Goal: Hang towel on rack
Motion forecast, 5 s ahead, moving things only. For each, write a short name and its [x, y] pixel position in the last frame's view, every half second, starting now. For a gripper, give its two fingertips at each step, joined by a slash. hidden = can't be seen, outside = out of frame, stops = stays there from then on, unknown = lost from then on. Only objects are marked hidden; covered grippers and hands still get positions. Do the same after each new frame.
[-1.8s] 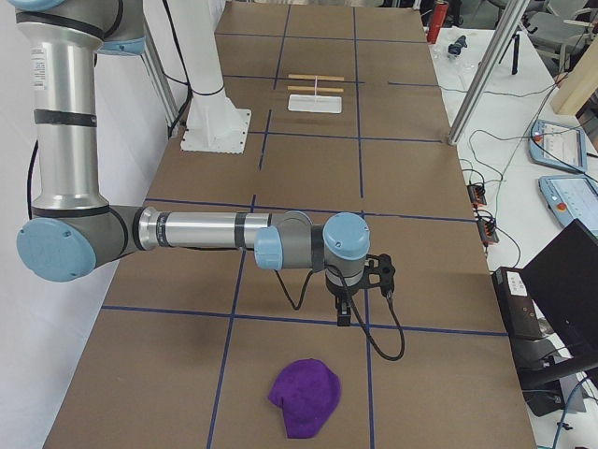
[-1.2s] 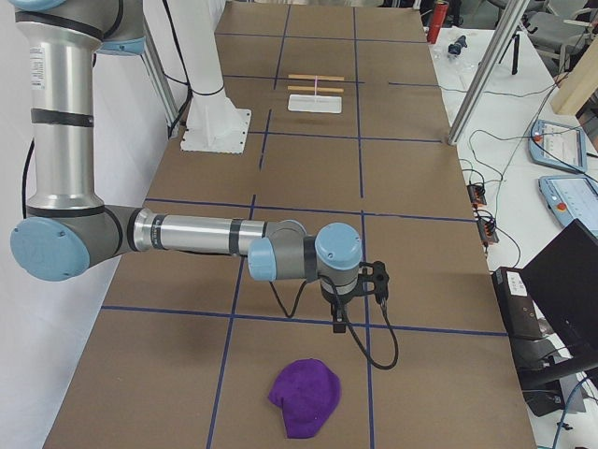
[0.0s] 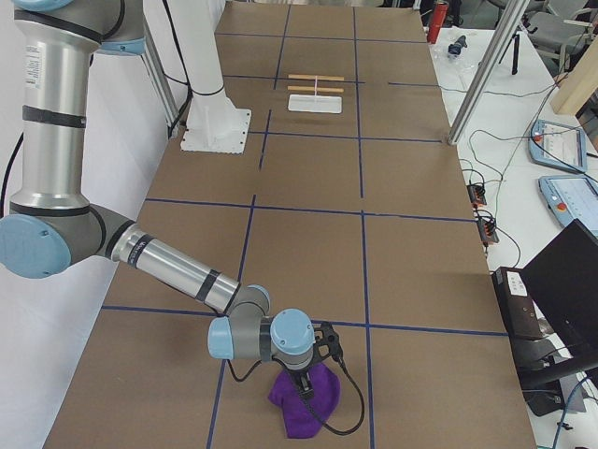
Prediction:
purple towel: [306, 397] [305, 397] [304, 398] [319, 384] [348, 355] [367, 311] [366, 231] [364, 151] [360, 92] [348, 88] [337, 84]
robot's left gripper: outside outside outside outside outside outside outside outside [370, 2]/[365, 5] [370, 25]/[371, 18] [353, 59]/[357, 50]
robot's right gripper: [292, 357]/[304, 390] [288, 371]/[299, 405] [282, 379]/[292, 409] [290, 390]/[291, 394] [323, 361]/[325, 365] [383, 290]/[386, 294] [400, 191]/[402, 194] [381, 125]/[382, 127] [346, 94]/[348, 96] [327, 90]/[328, 92] [323, 88]/[325, 90]

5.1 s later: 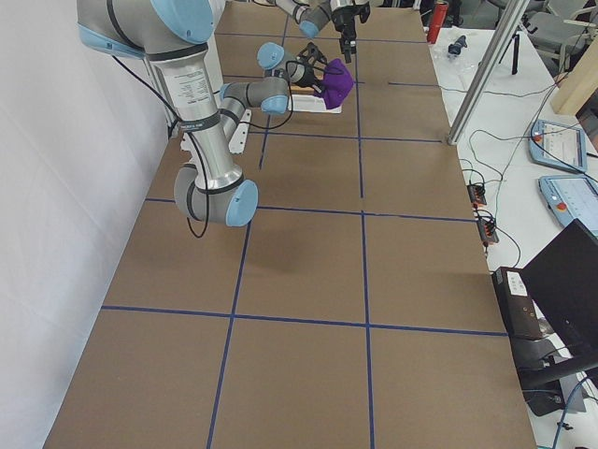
purple towel: [335, 83] [335, 83] [335, 83] [335, 85] [335, 87] [335, 87] [336, 85] [339, 79] [337, 75] [324, 78] [320, 77]
robot's left gripper: [350, 63]/[354, 55] [341, 72]/[346, 63] [339, 74]/[343, 67] [341, 75]/[342, 74] [341, 75]/[342, 74] [341, 74]/[341, 74] [339, 69]/[340, 69] [343, 58]/[343, 57] [333, 67]/[333, 66] [323, 71]/[323, 71] [319, 74]/[319, 74]
robot's right gripper: [323, 88]/[325, 89] [323, 88]/[325, 89] [323, 88]/[325, 89] [323, 87]/[325, 89] [323, 86]/[324, 87] [316, 78]/[326, 91] [309, 82]/[322, 97] [312, 90]/[325, 105] [335, 118]/[348, 135] [344, 141]/[358, 157] [352, 151]/[363, 171]

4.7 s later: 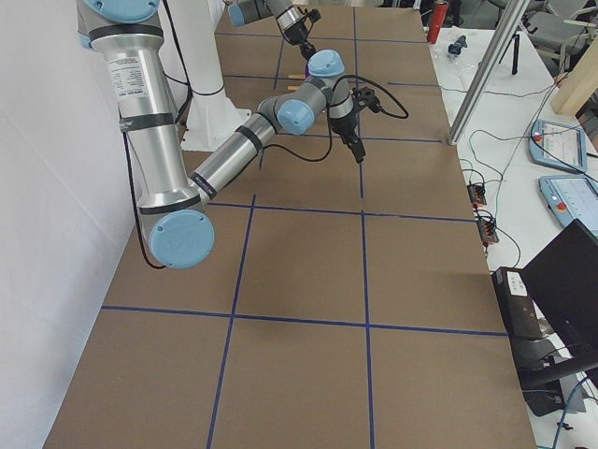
robot's left gripper: [321, 72]/[321, 72] [319, 73]/[319, 73] [323, 58]/[324, 58] [325, 59]/[325, 59] [325, 63]/[325, 63] [324, 63]/[326, 65] [322, 54]/[327, 62] [329, 40]/[333, 50] [336, 21]/[336, 32] outside/[342, 8] outside
robot's right gripper: [347, 144]/[360, 161] [355, 159]/[366, 180] [361, 178]/[374, 199] [363, 181]/[376, 202] [362, 183]/[375, 204] [361, 183]/[375, 205] [358, 196]/[373, 217] [354, 216]/[368, 239] [337, 245]/[349, 275] [321, 276]/[330, 309] [324, 285]/[332, 319]

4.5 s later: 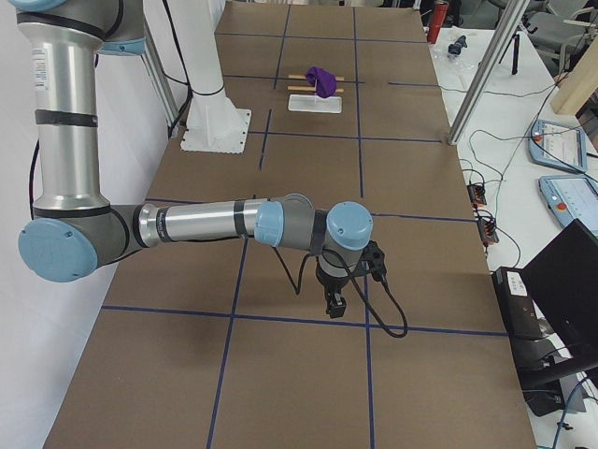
robot's left gripper: outside/[342, 6] outside outside outside/[334, 0] outside/[335, 2] stops
robot's right gripper: [322, 278]/[330, 311] [325, 286]/[332, 319] [327, 282]/[334, 316] [329, 280]/[336, 314] [331, 278]/[338, 311] [333, 276]/[341, 309] [334, 275]/[342, 309] [334, 275]/[342, 309] [334, 277]/[341, 310] [332, 278]/[339, 312] [335, 281]/[338, 315]

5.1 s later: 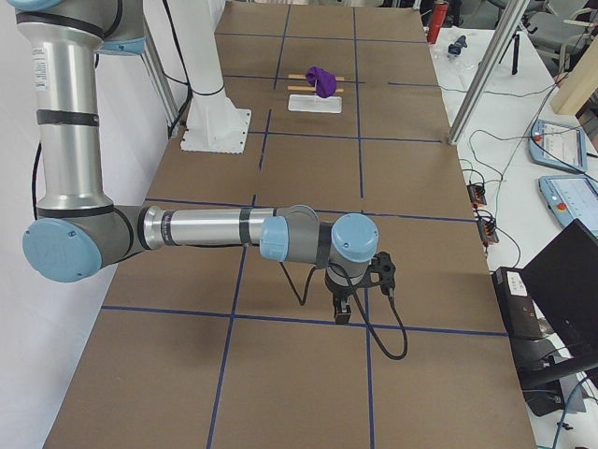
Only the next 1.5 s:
robot's right gripper: [335, 283]/[338, 317] [337, 298]/[339, 333] stops

